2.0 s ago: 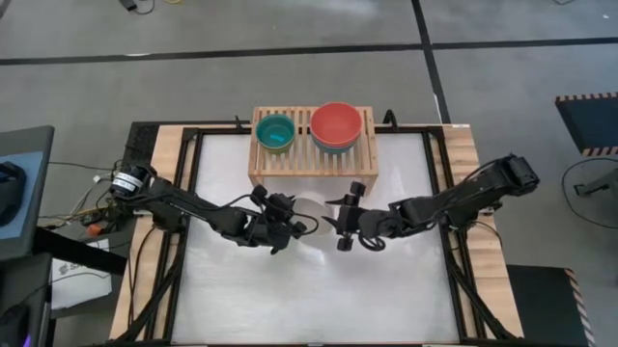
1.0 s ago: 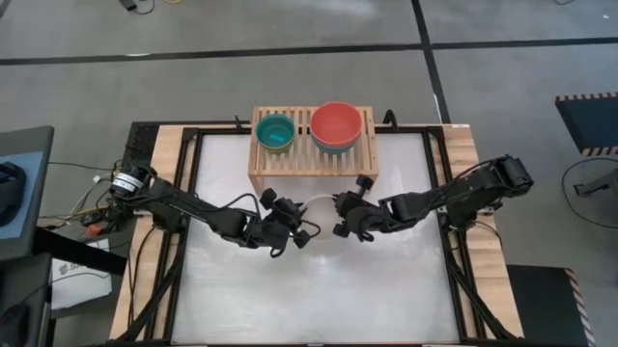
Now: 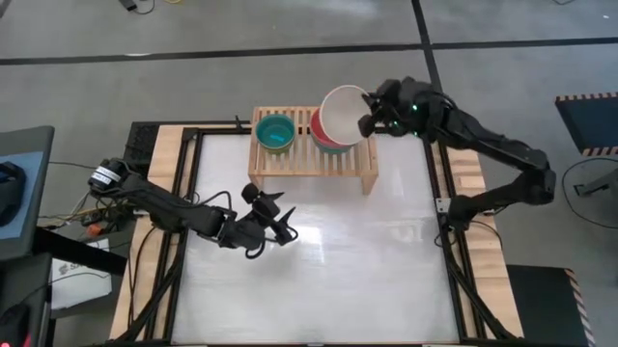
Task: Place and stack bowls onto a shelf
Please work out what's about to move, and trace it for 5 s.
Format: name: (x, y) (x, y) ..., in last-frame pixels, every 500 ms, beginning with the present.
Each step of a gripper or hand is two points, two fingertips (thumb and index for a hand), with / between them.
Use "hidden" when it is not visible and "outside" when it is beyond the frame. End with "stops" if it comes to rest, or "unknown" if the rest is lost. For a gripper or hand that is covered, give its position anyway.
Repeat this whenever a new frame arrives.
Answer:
white bowl: (346, 115) (336, 119) stops
robot's left gripper: (286, 194)/(296, 207) (287, 192)/(296, 205) (287, 192)/(296, 205) (287, 189)/(297, 202) (285, 189)/(295, 202) (282, 190)/(291, 203) (300, 209)/(303, 217) (268, 201)/(268, 201) (243, 201)/(243, 201) stops
robot's right gripper: (362, 96)/(362, 96) (348, 105)/(350, 104) (351, 94)/(358, 88) (320, 95)/(322, 90) (319, 102)/(322, 98) (338, 119)/(340, 114) (349, 193)/(349, 192) (366, 198)/(366, 198) (381, 200)/(381, 200) (387, 201)/(387, 201) (391, 199)/(391, 199)

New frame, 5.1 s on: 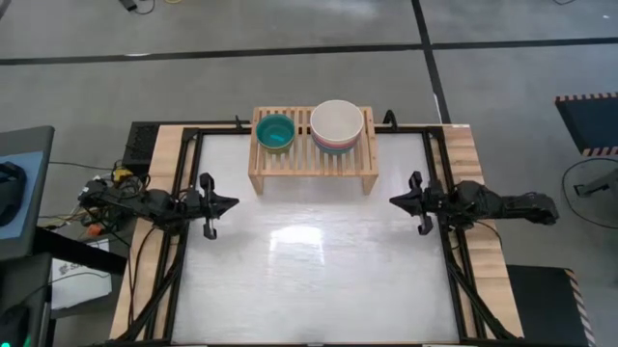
human hand: outside outside outside outside outside outside outside outside outside (0, 339)/(11, 335) (2, 318)/(20, 318)

